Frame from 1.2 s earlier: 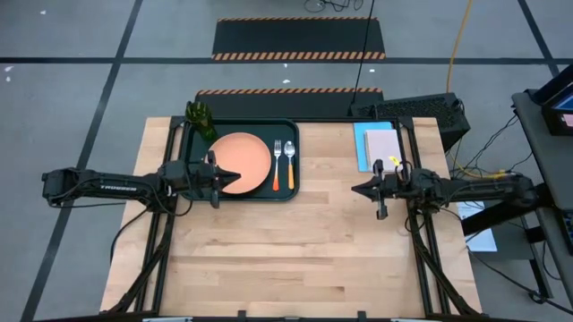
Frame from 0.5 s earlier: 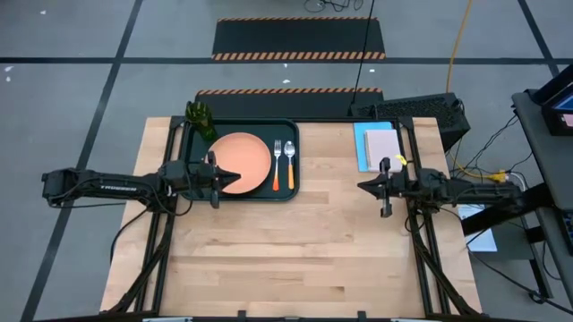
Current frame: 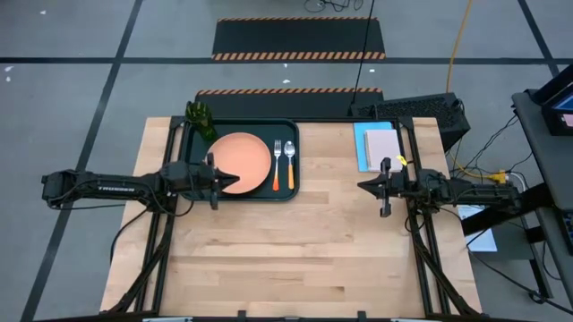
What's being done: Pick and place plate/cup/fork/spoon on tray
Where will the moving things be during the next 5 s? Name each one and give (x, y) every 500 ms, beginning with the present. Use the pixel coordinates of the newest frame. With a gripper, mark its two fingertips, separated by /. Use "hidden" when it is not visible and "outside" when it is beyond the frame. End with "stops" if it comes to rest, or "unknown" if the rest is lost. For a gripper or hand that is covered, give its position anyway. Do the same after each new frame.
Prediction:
robot's left gripper: (240, 178)/(240, 179) (239, 183)/(239, 183) (236, 185)/(236, 185) (236, 185)/(236, 185) (235, 188)/(235, 189) (233, 202)/(232, 202) (225, 204)/(225, 205) (226, 192)/(226, 192) (227, 189)/(227, 189) stops

